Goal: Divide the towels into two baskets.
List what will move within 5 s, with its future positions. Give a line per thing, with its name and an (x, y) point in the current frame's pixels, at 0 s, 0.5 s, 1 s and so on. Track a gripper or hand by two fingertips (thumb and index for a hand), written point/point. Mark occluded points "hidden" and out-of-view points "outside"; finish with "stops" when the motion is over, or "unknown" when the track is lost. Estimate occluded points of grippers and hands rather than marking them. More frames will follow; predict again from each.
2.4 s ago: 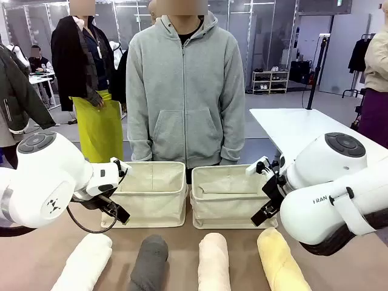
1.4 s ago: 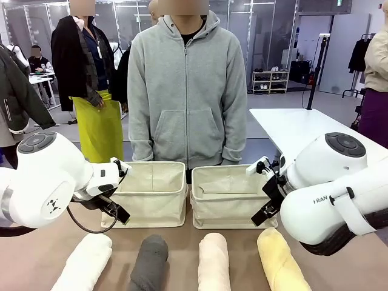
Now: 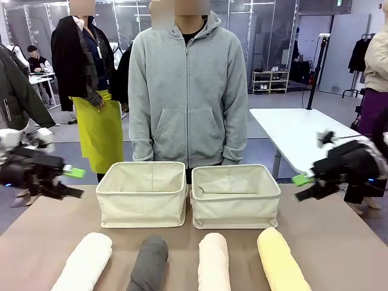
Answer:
hand on the right: outside outside outside outside outside (233, 156)/(242, 172) (232, 156)/(241, 172) (230, 156)/(239, 173) (228, 156)/(238, 173) stops
robot's left gripper: (87, 177)/(87, 194) outside/(1, 201) outside stops
robot's right gripper: (293, 199)/(291, 184) (368, 202)/(374, 176) outside outside outside outside outside (339, 195)/(327, 172) (313, 209)/(288, 196) (307, 234)/(277, 227) (294, 246)/(264, 241)

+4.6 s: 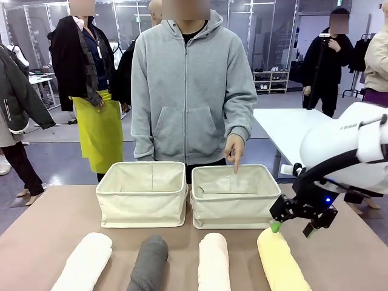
rolled yellow towel: (283, 266) (283, 266) (281, 266) (279, 267) (284, 262) (307, 238) (306, 225) (308, 226) (268, 171) (236, 153) (231, 171)
robot's right gripper: (304, 237)/(274, 231) (293, 248)/(264, 243) (293, 257)/(263, 254) (282, 264)/(264, 263) (278, 261)/(268, 260) (285, 227)/(276, 231) (277, 214)/(273, 223) (278, 214)/(274, 223) (241, 160)/(241, 170) (219, 155)/(221, 162) (216, 174)/(219, 181)

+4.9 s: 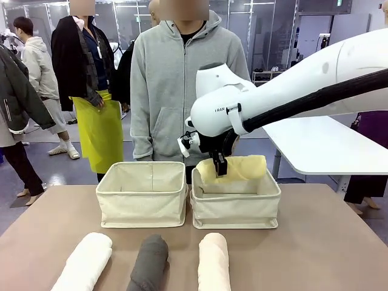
rolled yellow towel: (232, 169) (230, 178) (228, 187) (226, 196) stops
robot's right gripper: (217, 171)/(219, 177) (216, 187)/(219, 193) (216, 182)/(221, 193) (217, 181)/(222, 192) (217, 181)/(222, 192) (217, 181)/(222, 192) (220, 176)/(224, 187) (246, 177)/(247, 185) (293, 204)/(298, 205) (377, 237)/(386, 229) outside

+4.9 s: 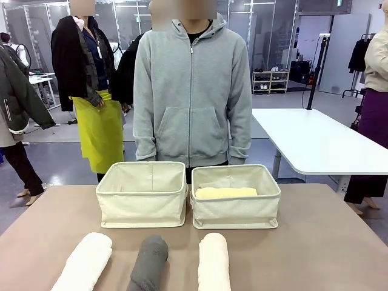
robot's right gripper: outside outside outside (385, 260)/(382, 240) (335, 235)/(319, 214) (274, 240)/(250, 226) (246, 263)/(216, 252) (237, 266)/(204, 256) (231, 266)/(199, 258) (226, 273)/(198, 267) (217, 273)/(204, 271)

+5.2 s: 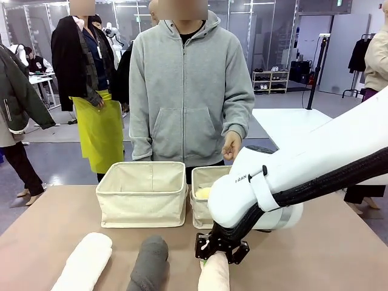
rolled pale pink towel: (215, 269) (242, 256) (255, 237) (259, 215) (263, 193) (247, 170) (235, 167) (236, 187) (235, 193) (234, 199) (233, 205)
robot's right gripper: (214, 273)/(207, 271) (226, 259)/(212, 259) (255, 226)/(247, 235) (256, 228)/(249, 237) (251, 194)/(247, 203) (236, 162)/(237, 170) (227, 169)/(228, 175) (228, 187)/(230, 197) (225, 187)/(228, 199) (224, 177)/(227, 191) (224, 176)/(226, 190)

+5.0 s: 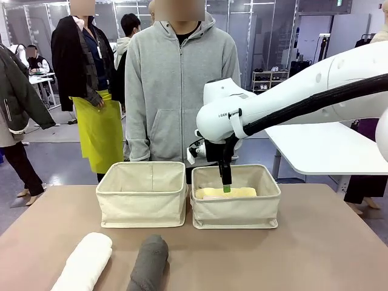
hand on the left: outside outside outside outside outside outside outside (156, 150)/(152, 158) (153, 158)/(148, 170) (147, 157)/(142, 170) (141, 153)/(136, 167)
robot's right gripper: (224, 176)/(226, 190) (224, 176)/(226, 190) (225, 175)/(227, 188) (247, 178)/(247, 187) (286, 196)/(295, 191) (367, 214)/(383, 195) outside outside stops

